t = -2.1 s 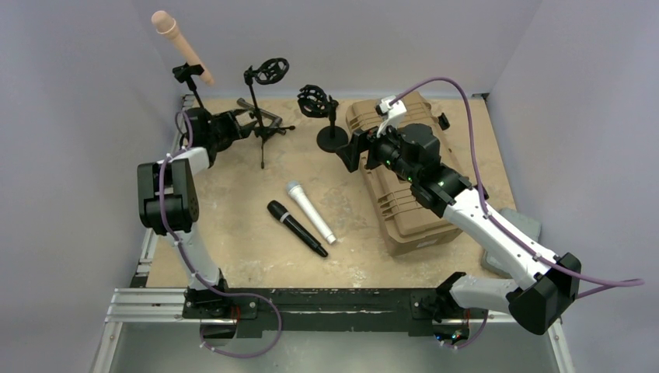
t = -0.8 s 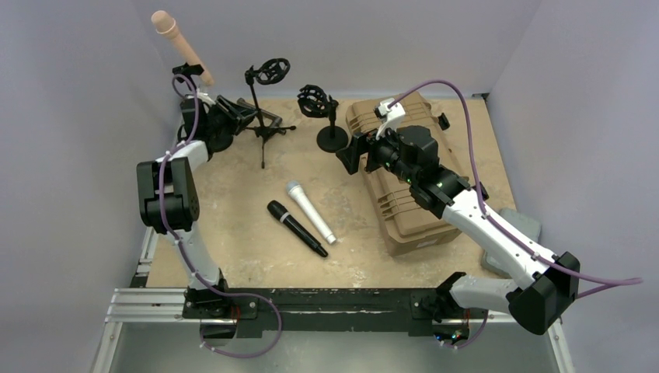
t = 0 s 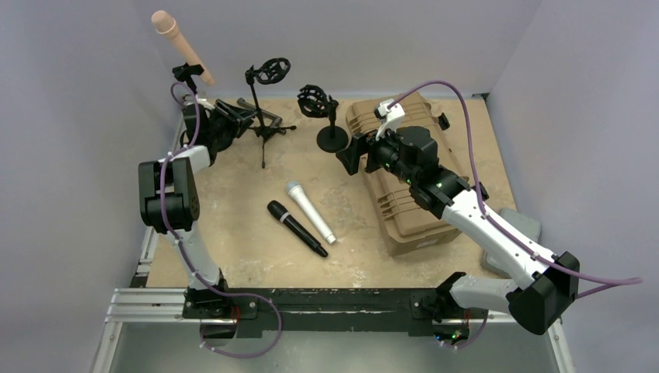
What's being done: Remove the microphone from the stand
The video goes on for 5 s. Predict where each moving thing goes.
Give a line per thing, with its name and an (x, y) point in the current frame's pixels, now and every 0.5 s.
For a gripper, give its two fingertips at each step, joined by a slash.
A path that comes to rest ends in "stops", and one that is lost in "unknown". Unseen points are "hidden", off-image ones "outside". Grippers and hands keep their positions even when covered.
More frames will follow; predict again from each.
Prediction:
robot's left gripper: (252, 119)/(255, 112) (254, 113)/(254, 111) (251, 119)/(250, 116) (257, 117)/(255, 113) (259, 134)/(252, 108) (250, 116)/(263, 101) (255, 118)/(263, 112) (253, 121)/(260, 115) (254, 119)/(259, 114) (257, 115)/(259, 112) (261, 116)/(261, 111)

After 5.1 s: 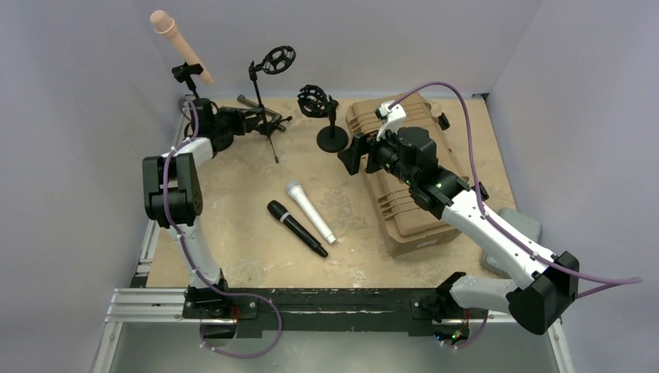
robot's left gripper: (261, 116)/(260, 111) (260, 118)/(252, 104) (257, 141)/(252, 122) (237, 98)/(249, 85) (249, 79)/(256, 70) (253, 84)/(263, 71) (242, 79)/(254, 62) (246, 85)/(257, 67) (243, 85)/(255, 71) (244, 112)/(257, 101) (242, 126)/(261, 115)

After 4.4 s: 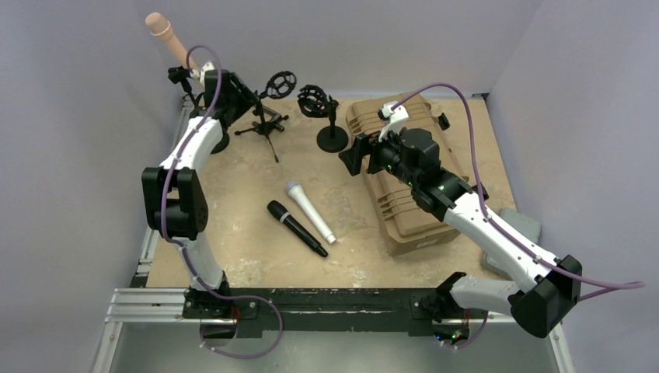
pink microphone: (177, 49) (177, 49) (177, 49) (177, 49) (177, 49) (174, 48) (167, 64) (176, 99) (186, 122) (191, 126) (192, 126)
round-base stand with clip: (200, 111) (200, 111) (200, 111) (200, 111) (200, 111) (199, 111) (191, 127) (204, 161) (215, 182) stops
robot's left gripper: (242, 109)/(255, 98) (242, 127)/(260, 116) (232, 109)/(256, 97) (180, 108)/(210, 90) (153, 69)/(183, 50) (169, 57)/(182, 49) (164, 67)/(175, 62) (174, 101)/(186, 95) (186, 132)/(197, 124) (185, 143)/(217, 124) (144, 156)/(183, 136)
robot's right gripper: (340, 153)/(364, 144) (340, 153)/(364, 144) (339, 156)/(363, 146) (340, 163)/(362, 149) (340, 163)/(362, 150) (339, 165)/(361, 152) (337, 165)/(358, 153) (335, 165)/(356, 154) (334, 164)/(355, 154) (319, 170)/(341, 156) (263, 145)/(288, 129)

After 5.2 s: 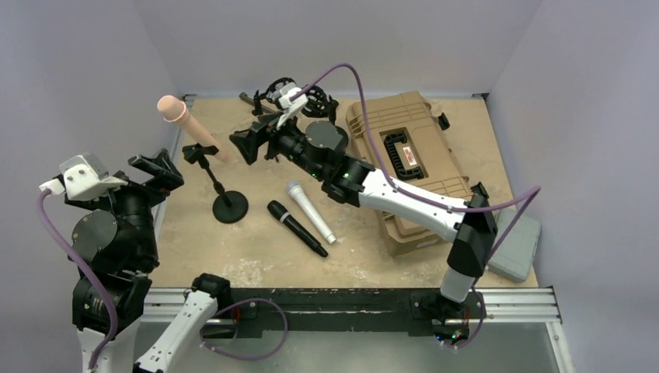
pink microphone: (192, 126) (192, 126) (196, 125) (203, 128) (210, 130) (212, 128) (213, 128) (216, 122) (223, 107) (279, 93) (302, 144)
round-base stand with clip: (217, 184) (217, 184) (219, 186) (223, 190) (229, 190) stops
robot's left gripper: (122, 169)/(163, 148) (118, 185)/(156, 162) (140, 200)/(175, 179) (195, 197)/(228, 188) (214, 181)/(249, 183) (205, 168)/(236, 173) (209, 160)/(232, 165) (212, 158)/(222, 159) (210, 165)/(220, 167) (206, 166)/(218, 167) (203, 168)/(215, 168)
robot's right gripper: (231, 135)/(257, 117) (189, 136)/(215, 116) (193, 135)/(203, 126) (199, 146)/(203, 134) (209, 147)/(211, 135) (212, 145)/(213, 134) (213, 145)/(214, 134) (213, 145)/(214, 133) (214, 127)/(218, 117) (278, 70)/(290, 64) (301, 171)/(309, 164)

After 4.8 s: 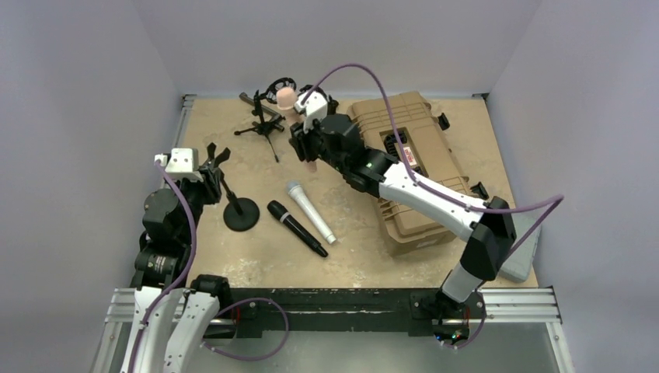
pink microphone: (297, 127) (315, 180) (325, 202) stops
black microphone: (297, 228) (297, 228) (297, 228) (297, 228) (296, 228) (294, 230) (289, 236) (283, 243) (275, 253) (266, 267) (262, 273)
robot's left gripper: (204, 168)/(216, 168) (202, 169)/(216, 169) (199, 171)/(218, 170) (174, 171)/(212, 165) (177, 164)/(210, 153) (161, 181)/(192, 167) (145, 197)/(174, 179) stops
robot's right gripper: (291, 140)/(301, 133) (314, 200)/(321, 194) (320, 202)/(328, 196) (321, 206)/(329, 200) (315, 207)/(330, 195) (266, 154)/(290, 144) (225, 153)/(242, 154) (203, 167)/(218, 169) (205, 166)/(213, 167) (207, 168)/(212, 169) (213, 173)/(217, 173)

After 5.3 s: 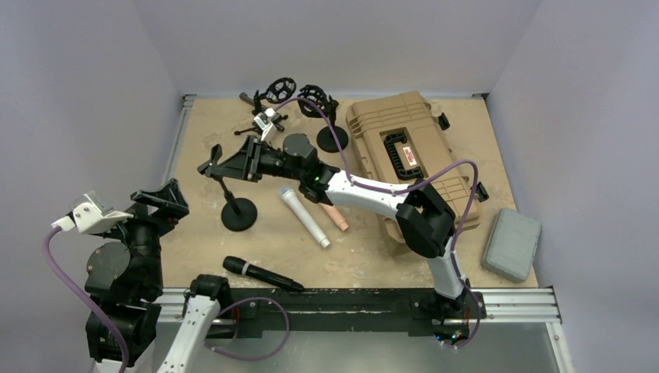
round-base stand with clip: (228, 191) (228, 191) (228, 191) (228, 192) (230, 195) (230, 195) (230, 195) (232, 197) (234, 200) stops
robot's left gripper: (143, 197)/(172, 179) (151, 193)/(181, 175) (177, 173)/(210, 156) (171, 167)/(205, 151) (173, 172)/(207, 157) (173, 171)/(207, 156) (174, 171)/(208, 157) (175, 172)/(208, 158) stops
robot's right gripper: (215, 173)/(219, 174) (215, 171)/(218, 172) (213, 171)/(227, 171) (218, 170)/(234, 169) (212, 165)/(228, 164) (209, 165)/(224, 163) (210, 166)/(224, 164) (219, 179)/(234, 177) (220, 181)/(235, 178) (224, 188)/(240, 184) (241, 160)/(259, 152)

